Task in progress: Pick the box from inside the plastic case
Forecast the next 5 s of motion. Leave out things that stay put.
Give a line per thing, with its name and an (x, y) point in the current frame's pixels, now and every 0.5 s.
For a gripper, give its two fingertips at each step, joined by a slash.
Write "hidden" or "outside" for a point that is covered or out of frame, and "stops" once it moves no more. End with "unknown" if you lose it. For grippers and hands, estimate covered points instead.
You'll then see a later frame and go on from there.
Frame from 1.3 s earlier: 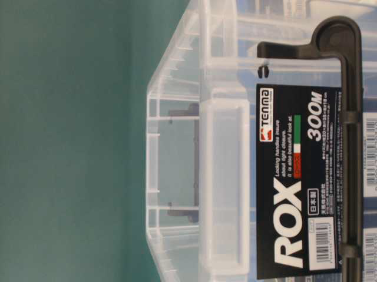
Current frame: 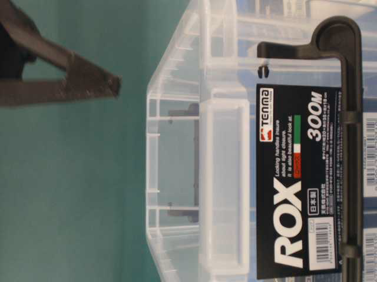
small dark box with barcode: (352, 155) (352, 155) (352, 155) (352, 155) (346, 155) (310, 157) (254, 162) (207, 166) hidden hidden hidden
black robot gripper: (120, 86)/(115, 87) (193, 129)/(185, 129) (253, 147)/(224, 143) (302, 149)/(259, 146) (334, 145)/(299, 144) (318, 148)/(290, 148) (268, 156)/(247, 154) (227, 162)/(212, 159) outside outside outside

